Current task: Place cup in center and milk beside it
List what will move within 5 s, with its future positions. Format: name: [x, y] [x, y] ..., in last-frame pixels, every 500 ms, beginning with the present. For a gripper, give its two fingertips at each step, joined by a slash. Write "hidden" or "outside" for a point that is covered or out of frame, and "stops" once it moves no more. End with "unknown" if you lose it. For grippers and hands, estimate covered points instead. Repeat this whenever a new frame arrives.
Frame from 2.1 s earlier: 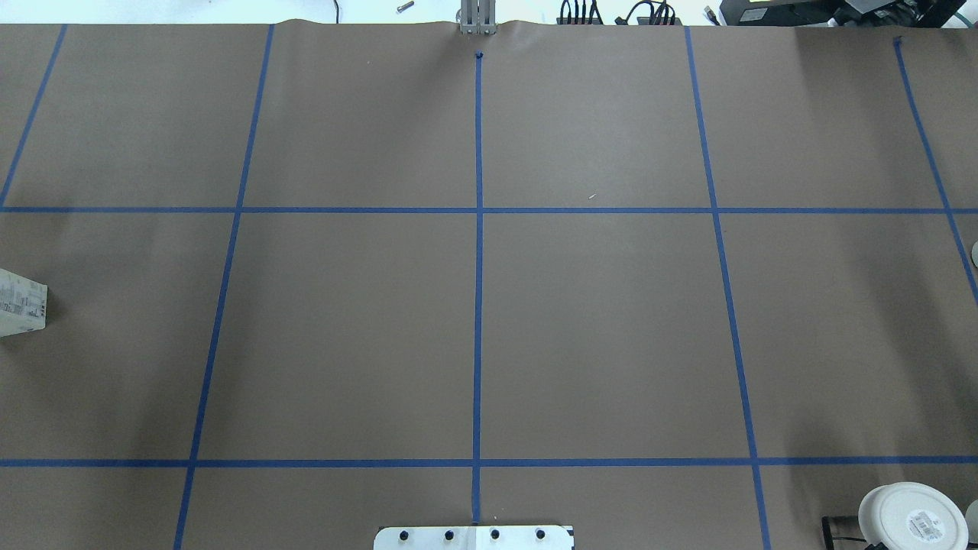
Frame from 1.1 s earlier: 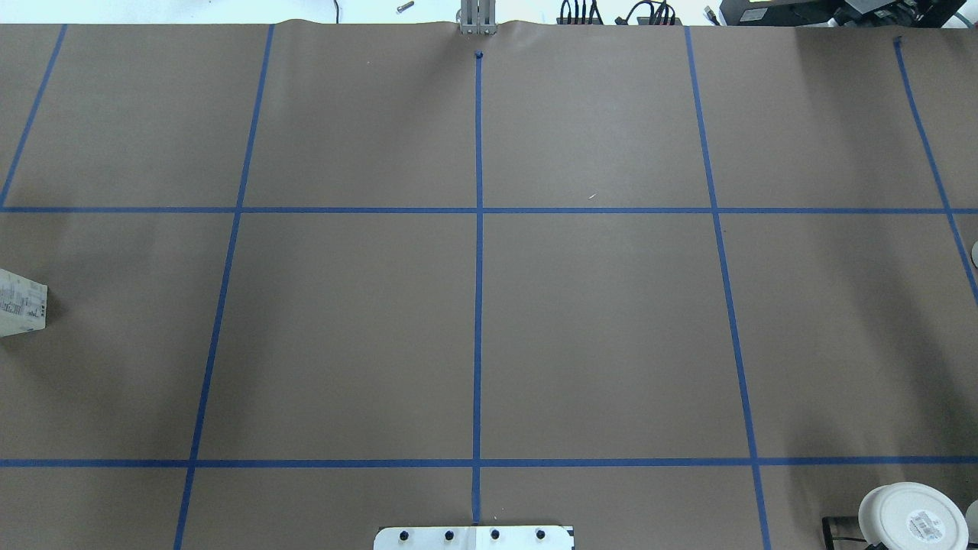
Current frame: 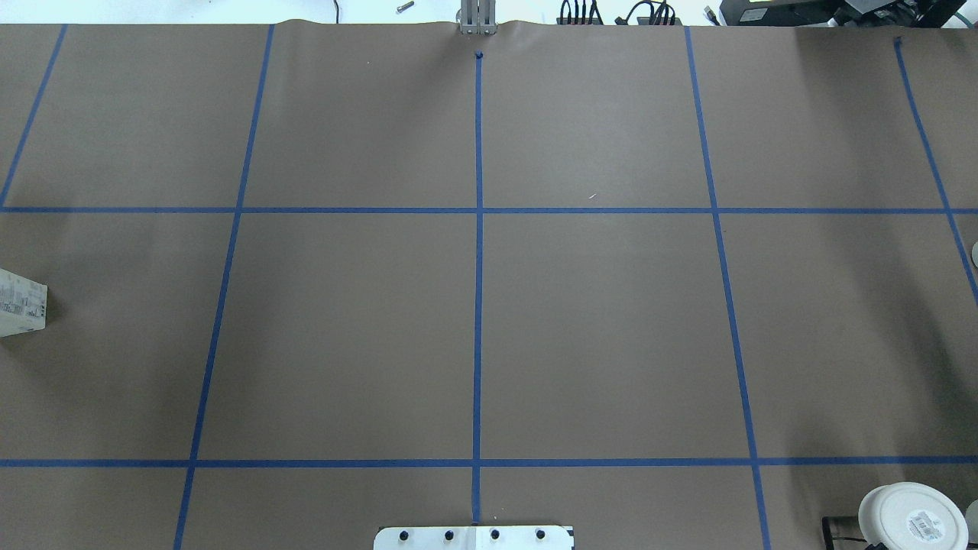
white mug: [975, 255] [975, 255] [975, 255] [976, 255] [970, 227] [876, 186] [755, 152] [597, 196] [518, 269] hidden [463, 293]
robot's right gripper: outside outside outside outside outside [931, 159]/[933, 158] [737, 147]/[739, 146] [574, 186]/[576, 186] [485, 261]/[487, 261] [447, 292]/[449, 292] [438, 297]/[441, 296]

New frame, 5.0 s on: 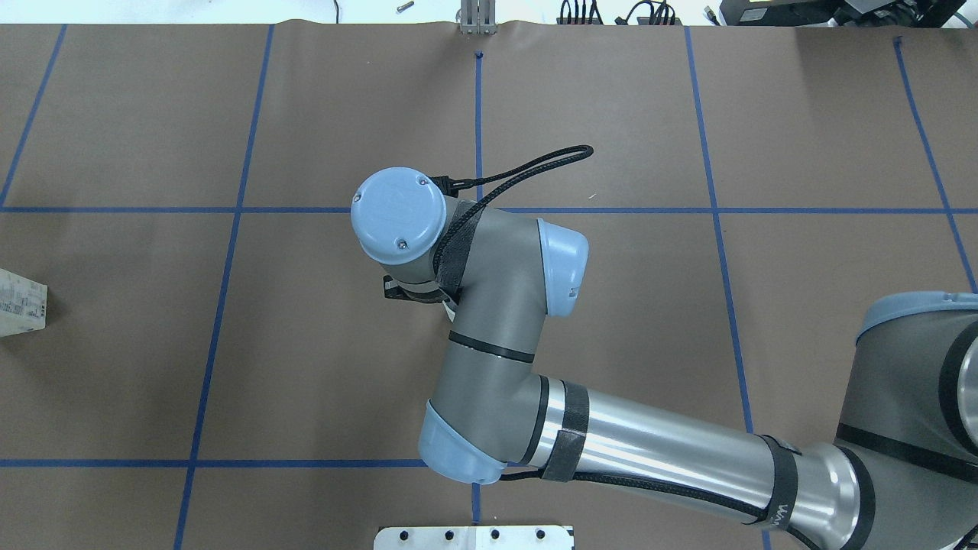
robot's right gripper: [439, 297]/[441, 296] [415, 289]/[435, 287] [423, 211]/[488, 209] [606, 108]/[664, 98] [845, 99]/[897, 79] outside outside stops

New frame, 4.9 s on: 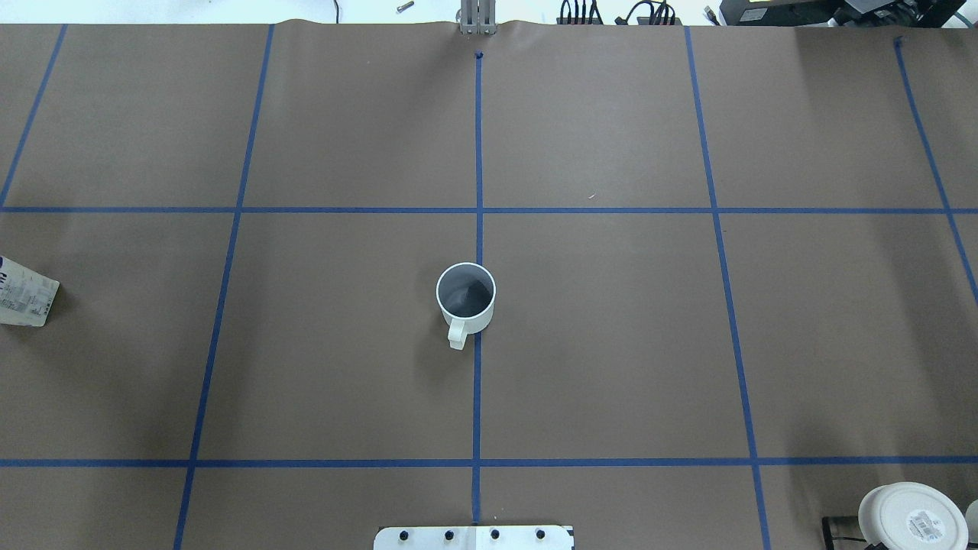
blue and white milk carton: [24, 293] [37, 252] [67, 206] [255, 236] [332, 279] [386, 308] [391, 309] stops
robot's left gripper: outside outside/[6, 221] [67, 175]/[105, 177] [233, 207]/[272, 206] [328, 270]/[367, 270] [368, 288]/[406, 287] [373, 287]/[413, 287] [358, 278]/[425, 277] [332, 238]/[402, 241] [200, 172]/[265, 192] outside/[35, 142]

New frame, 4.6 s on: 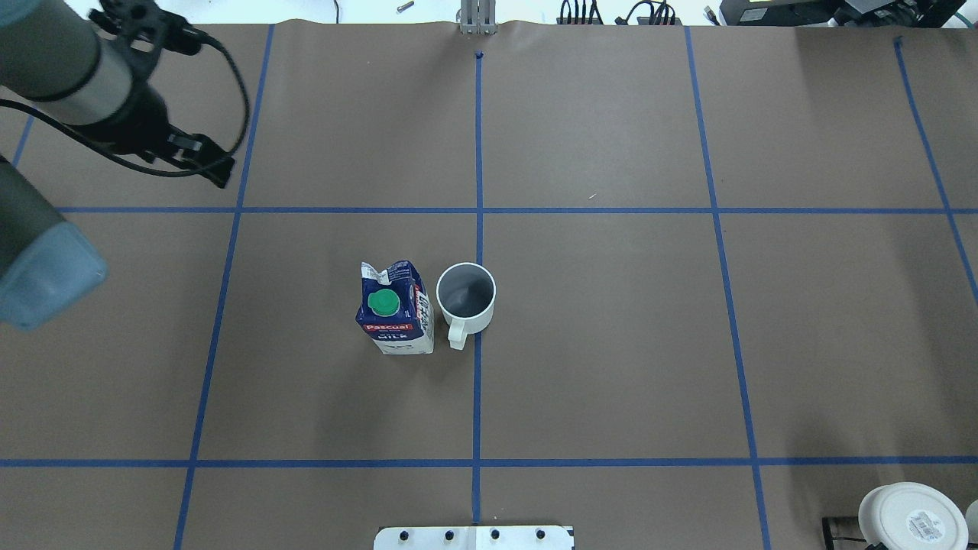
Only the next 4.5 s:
robot's left gripper: [154, 157]/[218, 181] outside outside outside outside stops

